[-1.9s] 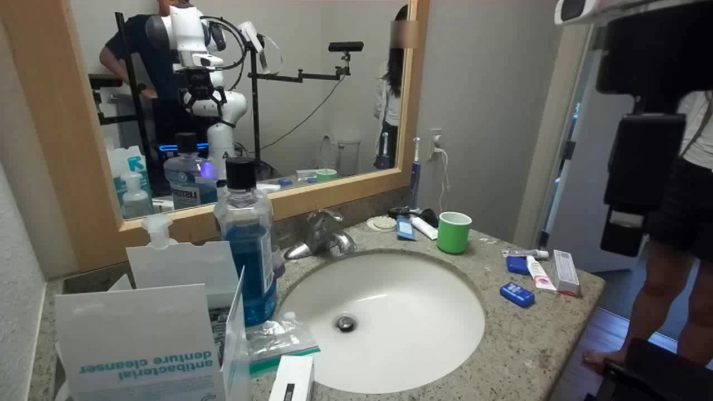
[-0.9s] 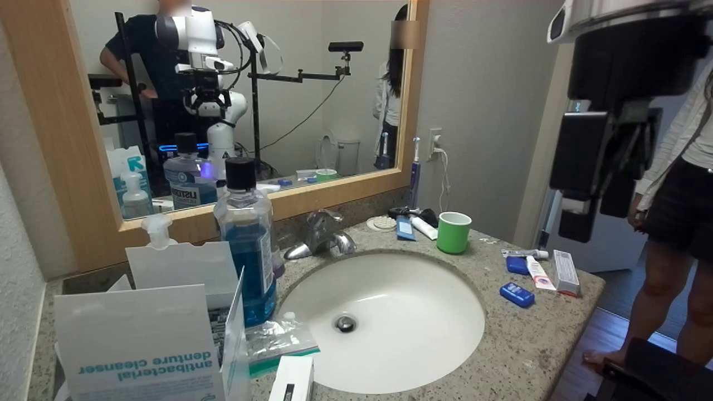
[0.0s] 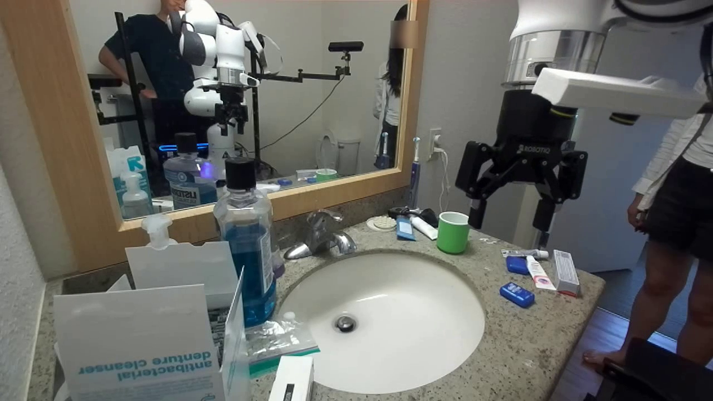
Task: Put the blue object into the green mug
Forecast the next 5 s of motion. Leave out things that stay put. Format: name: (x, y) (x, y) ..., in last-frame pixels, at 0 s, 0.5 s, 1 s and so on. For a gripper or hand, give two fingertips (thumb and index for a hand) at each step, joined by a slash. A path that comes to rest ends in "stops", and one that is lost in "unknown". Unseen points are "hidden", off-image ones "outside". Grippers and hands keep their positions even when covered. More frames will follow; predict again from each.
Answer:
human hand: (636, 226)/(638, 231) (635, 225)/(637, 230) (640, 226)/(644, 230) (650, 231)/(657, 237) outside outside outside outside outside outside outside
gripper: (536, 229)/(476, 227) (523, 233)/(467, 224) (528, 233)/(476, 223) (534, 227)/(483, 220) (540, 233)/(489, 226) (540, 232)/(489, 226) (544, 233)/(495, 226) (558, 243)/(510, 238) (556, 253)/(509, 252) (543, 259)/(499, 259) (535, 264)/(493, 264)

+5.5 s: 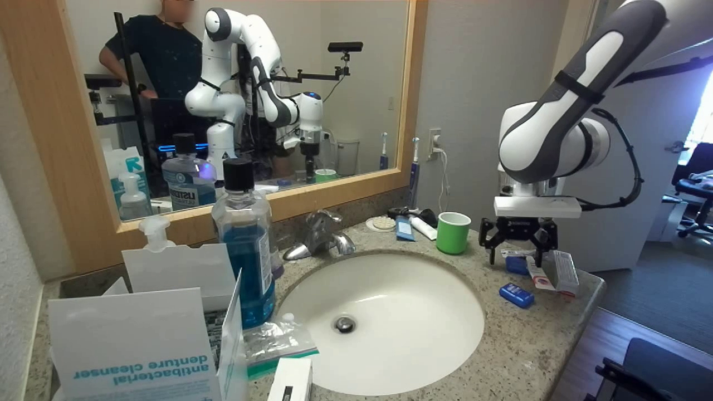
blue dental floss case: (518, 265) (516, 264) (514, 264) (512, 263) (511, 258) (511, 254) (515, 241) (521, 223) (510, 211) (500, 199) (490, 190)
gripper: (536, 265)/(495, 263) (530, 265)/(490, 263) (532, 268)/(492, 266) (522, 267)/(493, 265) (513, 265)/(494, 264) (515, 261)/(497, 261) (525, 242)/(507, 244) (530, 225)/(511, 227) (516, 206)/(497, 208) (509, 202)/(489, 204) (503, 191)/(483, 192)

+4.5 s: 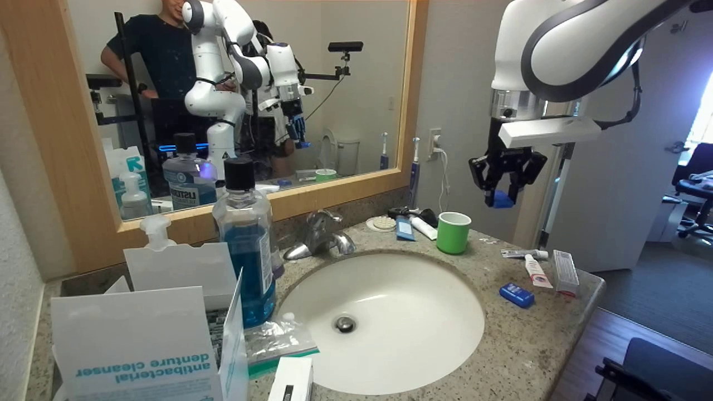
blue dental floss case: (500, 199) (491, 190) (487, 189) (487, 191) (478, 195) (465, 200) (460, 204) (459, 207) (458, 210) hidden hidden
gripper: (509, 202)/(489, 205) (504, 191)/(484, 193) (497, 192)/(477, 193) (498, 193)/(478, 194) (491, 198)/(471, 200) (475, 202)/(457, 203) (465, 208)/(447, 210) (465, 208)/(447, 210) (467, 208)/(449, 209) (473, 204)/(443, 207) (478, 197)/(440, 200)

